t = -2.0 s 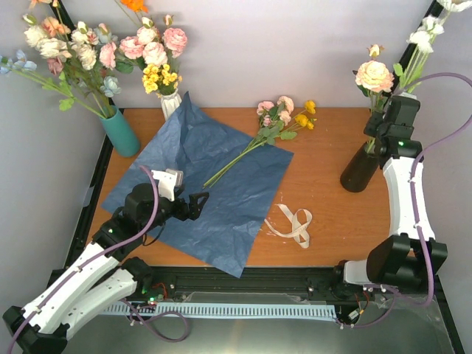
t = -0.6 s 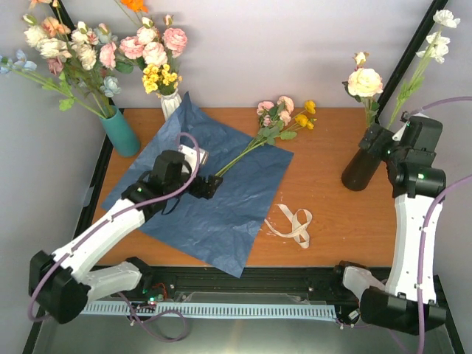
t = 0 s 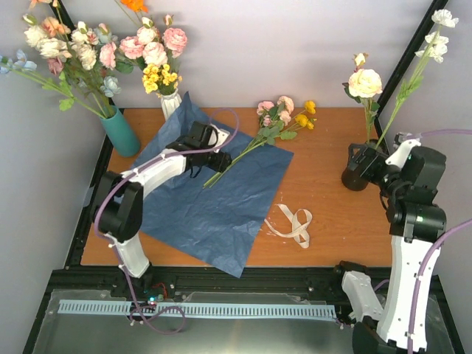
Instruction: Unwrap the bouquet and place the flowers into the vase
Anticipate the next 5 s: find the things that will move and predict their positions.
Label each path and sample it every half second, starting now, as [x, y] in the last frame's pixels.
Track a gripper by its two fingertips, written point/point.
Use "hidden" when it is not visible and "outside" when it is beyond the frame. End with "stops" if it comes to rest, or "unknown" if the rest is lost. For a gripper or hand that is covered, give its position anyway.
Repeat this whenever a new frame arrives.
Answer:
yellow flower stem: [268, 139] [268, 139] [268, 139] [267, 139] [267, 139] [267, 139] [267, 139] [266, 138] [264, 136] [269, 134] [279, 125]
robot's left gripper: [218, 156]/[231, 162] [232, 156]/[238, 160] [233, 155]/[238, 159] [230, 154]/[234, 157] [229, 146]/[234, 150] [229, 152]/[233, 155] [229, 158]/[231, 160] [231, 159]/[231, 159] [230, 157]/[230, 158] [232, 168]/[232, 168] [238, 170]/[238, 170]
robot's right gripper: [352, 146]/[379, 159] [323, 162]/[343, 172] [290, 174]/[311, 179] [283, 179]/[305, 184] [281, 180]/[303, 184] [280, 181]/[302, 185] [279, 181]/[302, 186] [278, 182]/[301, 186] [278, 183]/[300, 187] [276, 179]/[297, 184] [271, 172]/[289, 177]

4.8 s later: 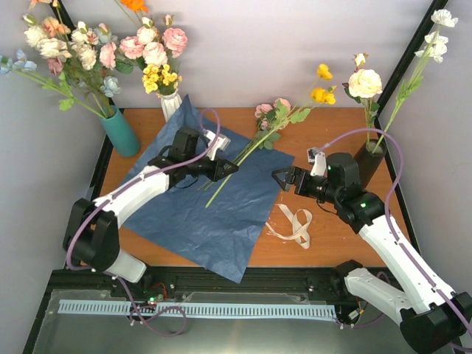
yellow flower stem: [277, 128] [284, 119] [289, 114] [292, 108] [291, 106] [312, 94] [359, 76] [419, 63] [431, 52] [423, 66] [412, 81]
robot's left gripper: [237, 169]/[238, 169] [235, 174]/[235, 175] [231, 179]/[231, 179] [230, 180]/[230, 181] [230, 181]/[230, 182] [228, 179]/[230, 186] [213, 185]/[225, 201] [203, 188]/[219, 202] stops
robot's right gripper: [273, 173]/[292, 179] [265, 174]/[282, 177] [259, 169]/[276, 170] [253, 161]/[267, 159] [244, 153]/[250, 150] [249, 145]/[250, 144] [318, 117]/[319, 117] [402, 101]/[403, 101] [423, 84]/[424, 84] [409, 93]/[410, 93] [390, 119]/[392, 119]

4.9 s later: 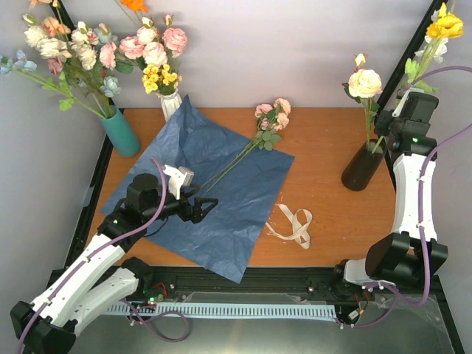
yellow flower stem: [414, 80] [400, 87] stops
robot's left gripper: [201, 188]/[218, 202] [201, 188]/[218, 202] [200, 188]/[217, 201] [202, 188]/[220, 200] [208, 175]/[228, 185] [196, 169]/[212, 175] [202, 173]/[212, 177] [209, 175]/[217, 178] [218, 168]/[225, 170] [230, 160]/[235, 162] [238, 156]/[239, 156]
robot's right gripper: [391, 117]/[392, 117] [377, 131]/[386, 134] [365, 129]/[389, 137] [359, 120]/[387, 129] [324, 146]/[347, 148] [288, 176]/[309, 177] [284, 182]/[305, 181] [284, 186]/[306, 184] stops

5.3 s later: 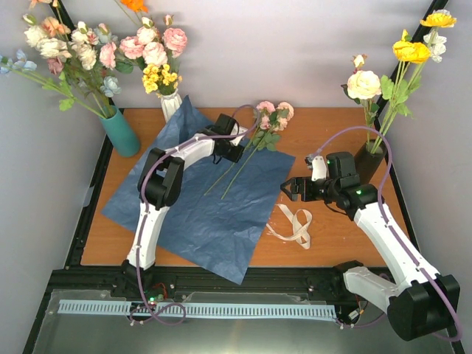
pink flower stem: [249, 143] [247, 131] [250, 127] [258, 132] [264, 139] [268, 136] [271, 125] [305, 93] [385, 72] [426, 67] [430, 74]
robot's left gripper: [240, 156]/[240, 156] [238, 141]/[238, 141] [238, 146]/[238, 146] [243, 153]/[243, 153] [249, 165]/[249, 165] [246, 170]/[246, 171] [232, 173]/[242, 186] [206, 185]/[226, 196] [188, 192]/[212, 197] [185, 195]/[209, 199] [184, 195]/[208, 199]
robot's right gripper: [281, 187]/[302, 186] [282, 181]/[301, 181] [279, 175]/[296, 178] [269, 164]/[279, 168] [249, 160]/[257, 162] [244, 162]/[245, 162] [249, 153]/[249, 153] [283, 132]/[284, 132] [366, 108]/[367, 109] [419, 98]/[420, 98] [421, 94]/[422, 94]

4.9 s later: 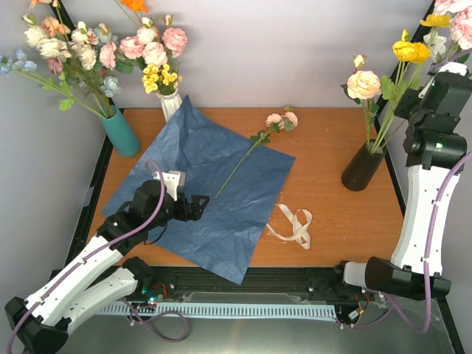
pink flower stem: [431, 72] [420, 89] [411, 104] [414, 111] [418, 119] [420, 125] stops
robot's left gripper: [184, 195]/[208, 199] [184, 195]/[208, 198] [183, 195]/[207, 198] [183, 195]/[207, 198] [183, 195]/[207, 198] [193, 183]/[216, 190] [216, 159]/[239, 170] [227, 148]/[244, 155] [234, 153]/[246, 158] [240, 159]/[243, 161] [238, 160]/[238, 160]
robot's right gripper: [423, 93]/[424, 93] [407, 107]/[408, 107] [389, 135]/[390, 136] [388, 136]/[408, 148] [404, 123]/[436, 143] [396, 122]/[428, 143] [344, 145]/[369, 157] [293, 174]/[317, 178] [284, 184]/[308, 188] stops

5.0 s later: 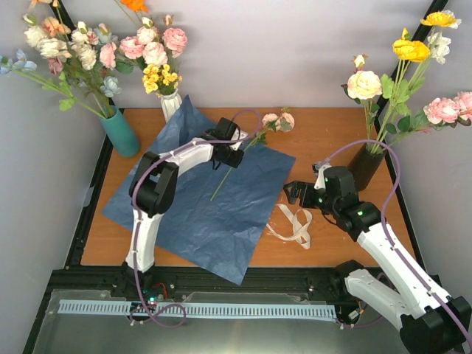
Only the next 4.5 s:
peach rose stem: [255, 146] [260, 140] [269, 148] [276, 153] [304, 119] [372, 84] [421, 73] [427, 76] [410, 94] [393, 111]
robot's left gripper: [237, 160]/[238, 160] [240, 163]/[240, 163] [247, 180]/[248, 181] [246, 190]/[247, 191] [230, 182]/[247, 196] [201, 187]/[224, 196] [188, 198]/[213, 204] stops
robot's right gripper: [285, 187]/[309, 190] [277, 180]/[296, 186] [264, 171]/[276, 177] [251, 166]/[252, 166] [270, 145]/[271, 145] [362, 105]/[364, 106] [414, 91]/[416, 91] [425, 80]/[426, 80] [396, 117]/[401, 119] [377, 123]/[404, 137]

